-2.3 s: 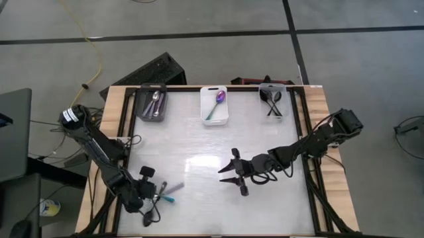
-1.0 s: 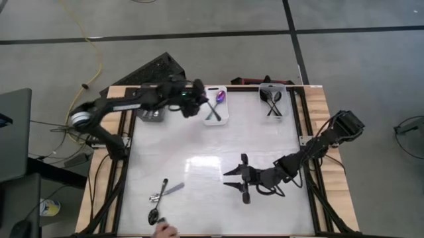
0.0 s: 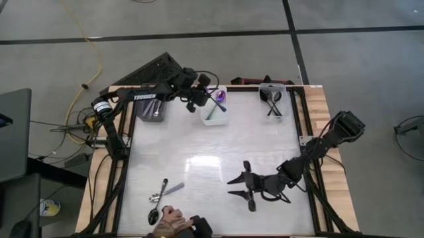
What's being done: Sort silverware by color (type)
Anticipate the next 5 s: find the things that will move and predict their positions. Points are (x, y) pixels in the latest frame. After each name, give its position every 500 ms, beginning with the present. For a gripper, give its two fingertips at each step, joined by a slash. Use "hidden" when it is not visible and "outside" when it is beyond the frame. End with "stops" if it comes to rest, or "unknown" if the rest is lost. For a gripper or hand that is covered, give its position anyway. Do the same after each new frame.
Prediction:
black spoon: (158, 203) (158, 203) (158, 203) (158, 203) (158, 203) (158, 203) (158, 202) (158, 198) (159, 194) stops
robot's left gripper: (211, 96)/(211, 97) (212, 96)/(211, 99) (204, 109)/(203, 113) (168, 162)/(168, 165) (162, 194)/(164, 197) (160, 202)/(162, 205) (159, 200)/(161, 203) (159, 191)/(161, 194) (161, 185)/(163, 188) stops
robot's right gripper: (227, 192)/(227, 184) (228, 193)/(227, 184) (228, 193)/(227, 184) (229, 195)/(228, 187) (231, 200)/(229, 192) (230, 198)/(228, 190) (229, 197)/(227, 188) (229, 198)/(228, 189) (232, 202)/(230, 193) stops

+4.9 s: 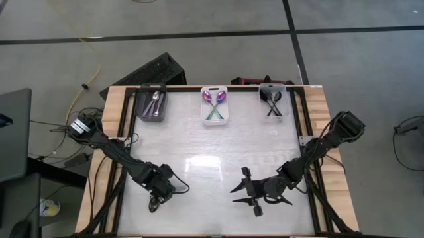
black spoon: (159, 192) (159, 192) (159, 192) (159, 192) (159, 192) (164, 187) (178, 171) (197, 170) (206, 176) (207, 172) (207, 170)
robot's left gripper: (160, 184)/(162, 188) (162, 186)/(164, 189) (162, 186)/(164, 189) (161, 184)/(163, 188) (161, 185)/(164, 188) (159, 183)/(161, 186) (178, 162)/(178, 162) (205, 170)/(205, 170) (210, 176)/(210, 177) (211, 168)/(211, 168) (210, 168)/(210, 168)
robot's right gripper: (232, 202)/(230, 193) (232, 201)/(230, 193) (232, 201)/(230, 193) (232, 201)/(230, 193) (232, 201)/(230, 193) (232, 202)/(230, 193) (232, 201)/(230, 192) (227, 200)/(224, 191) (228, 184)/(225, 177) (221, 166)/(218, 160) (217, 158)/(215, 154)

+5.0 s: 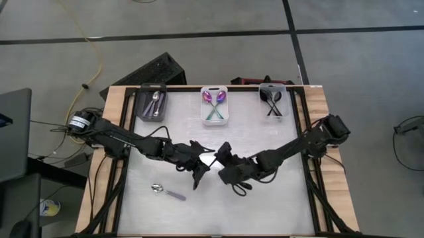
black spoon: (207, 170) (216, 168) (247, 141) (276, 103) (273, 102) stops
robot's left gripper: (210, 168)/(210, 168) (211, 165)/(212, 166) (188, 143)/(189, 146) (180, 155)/(181, 158) (179, 158)/(181, 161) (179, 160)/(181, 163) (165, 184)/(166, 188) (162, 195)/(161, 199) (159, 194)/(158, 198) stops
robot's right gripper: (217, 158)/(215, 154) (225, 165)/(224, 165) (255, 136)/(255, 136) (282, 106)/(282, 105) (279, 111)/(280, 111) (275, 108)/(282, 104) (232, 145)/(233, 139) (186, 195)/(187, 188) (166, 199)/(167, 192) (166, 194)/(167, 187) (170, 196)/(172, 189)

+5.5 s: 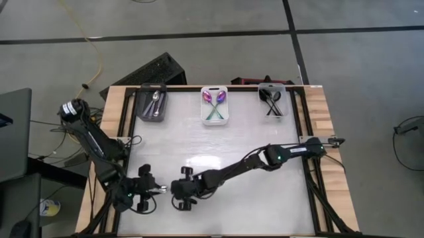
silver spoon with gray handle: (175, 191) (168, 149) (160, 109) (158, 93) (158, 96) (158, 94) (158, 94) (155, 104) (154, 104) (147, 100) (149, 98)
robot's left gripper: (162, 190)/(161, 194) (161, 159)/(162, 164) (152, 135)/(153, 139) (152, 127)/(155, 130) (155, 126)/(158, 129) (151, 111)/(154, 112) (148, 101)/(154, 103) (146, 99)/(153, 100) (147, 98)/(148, 98) (143, 94)/(143, 94) (151, 89)/(151, 89)
robot's right gripper: (177, 188)/(178, 186) (169, 150)/(169, 147) (155, 104)/(157, 102) (158, 89)/(160, 88) (157, 97)/(158, 96) (159, 93)/(160, 91) (158, 95)/(159, 92) (150, 110)/(151, 108) (151, 107)/(152, 105) (161, 117)/(164, 107) (218, 129)/(220, 118)

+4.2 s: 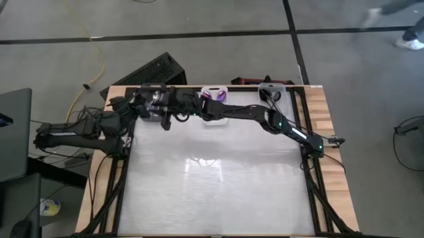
silver spoon with gray handle: (152, 104) (144, 97) (153, 99) (159, 102) (157, 104) stops
robot's left gripper: (146, 97)/(146, 97) (141, 86)/(141, 86) (152, 93)/(152, 93) (155, 96)/(156, 96) (149, 87)/(154, 90) (174, 110)/(175, 115) (170, 130)/(170, 135) (168, 132)/(168, 137) (165, 133)/(165, 138) (166, 134)/(166, 139) (167, 136)/(167, 141)
robot's right gripper: (150, 110)/(152, 104) (184, 120)/(187, 110) (230, 129)/(232, 116) (259, 128)/(264, 116) (271, 132)/(277, 122) (252, 135)/(252, 124) (257, 133)/(257, 133) (261, 137)/(261, 137) (265, 136)/(265, 136) (265, 135)/(265, 135) (265, 134)/(265, 132)

